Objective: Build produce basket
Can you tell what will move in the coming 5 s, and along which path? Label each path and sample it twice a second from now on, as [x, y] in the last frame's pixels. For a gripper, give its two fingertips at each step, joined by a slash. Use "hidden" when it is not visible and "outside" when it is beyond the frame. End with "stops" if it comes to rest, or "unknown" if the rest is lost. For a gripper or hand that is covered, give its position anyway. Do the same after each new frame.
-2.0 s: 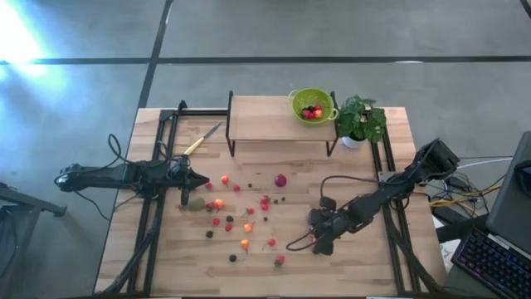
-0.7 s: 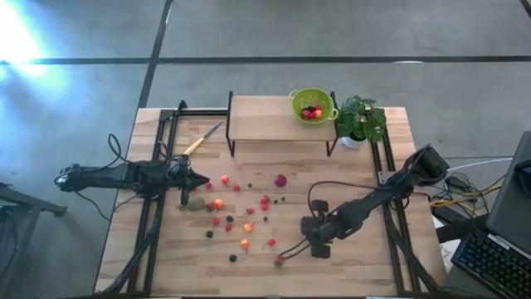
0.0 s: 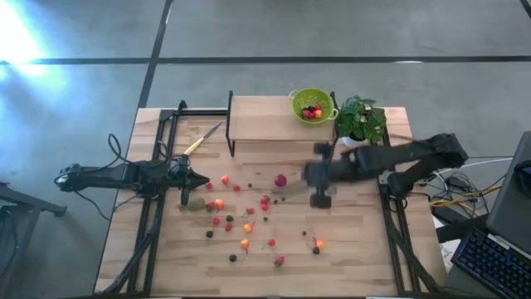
robot's right gripper: [305, 175]/[305, 175] [312, 205]/[312, 205] [308, 233]/[307, 230] [304, 240]/[301, 228] [303, 239]/[300, 226] [305, 238]/[303, 227] [304, 238]/[303, 232] [303, 237]/[302, 234] [304, 224]/[303, 222] [303, 170]/[303, 168] [312, 112]/[313, 110]

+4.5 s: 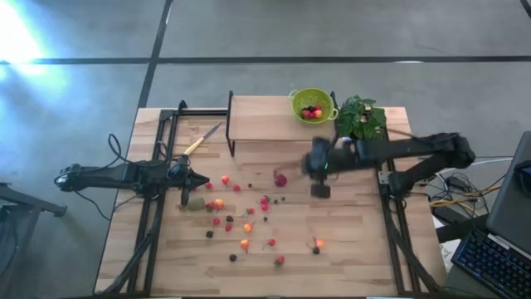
robot's right gripper: [303, 170]/[303, 168] [312, 112]/[313, 110] [314, 109]/[315, 107] [314, 109]/[318, 105] [314, 110]/[321, 102] [313, 114]/[320, 108] [310, 108]/[315, 103] [296, 141]/[296, 137] [298, 178]/[295, 175] [300, 184]/[294, 177] [300, 184]/[292, 175]

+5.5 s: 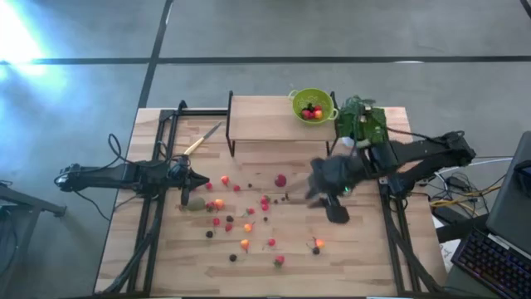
robot's right gripper: [310, 209]/[308, 201] [327, 237]/[326, 231] [318, 249]/[317, 242] [313, 259]/[312, 250] [316, 257]/[315, 247] [316, 254]/[315, 248] [314, 252]/[313, 246] [309, 217]/[307, 211] [305, 170]/[305, 163] [308, 119]/[311, 113] [311, 110]/[315, 104]

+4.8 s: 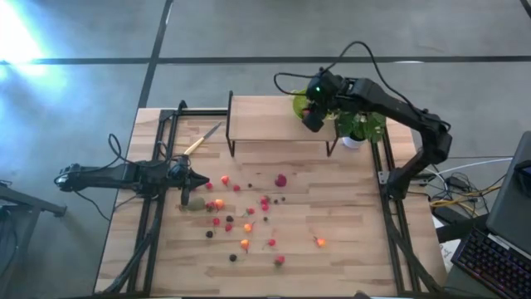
robot's right gripper: [312, 108]/[316, 103] [309, 113]/[315, 105] [310, 136]/[312, 131] [323, 177]/[324, 174] [333, 212]/[334, 204] [328, 248]/[327, 235] [323, 246]/[324, 236] [322, 248]/[323, 238] [321, 248]/[322, 240] [323, 245]/[323, 239] [316, 218]/[316, 212]

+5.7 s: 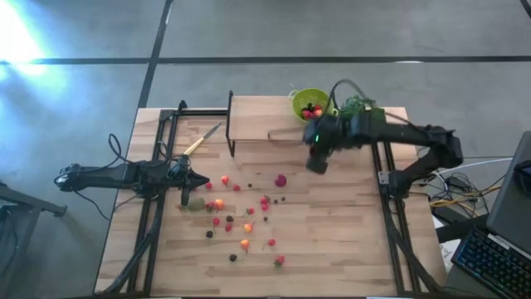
robot's right gripper: [310, 148]/[312, 142] [311, 112]/[315, 107] [313, 108]/[318, 102] [301, 132]/[304, 123] [279, 160]/[278, 152] [255, 156]/[254, 151] [241, 167]/[240, 164] [250, 184]/[250, 181] [251, 191]/[250, 185] [250, 192]/[250, 184] [275, 190]/[275, 183]

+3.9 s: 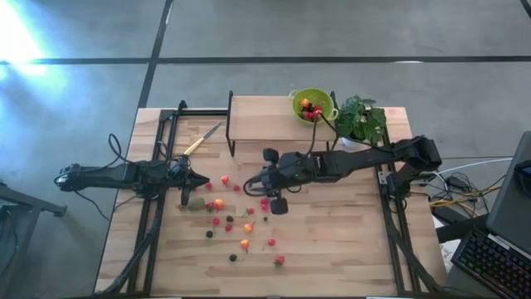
purple plum: hidden hidden hidden hidden hidden hidden hidden hidden [291, 147] [309, 108] [317, 100]
robot's right gripper: [251, 189]/[251, 184] [250, 192]/[249, 184] [270, 193]/[270, 185] [281, 190]/[281, 183] [275, 187]/[278, 175] [277, 187]/[280, 174] [279, 186]/[281, 176] [276, 180]/[279, 170] [285, 153]/[289, 142] [302, 114]/[308, 105] [310, 106]/[318, 99]

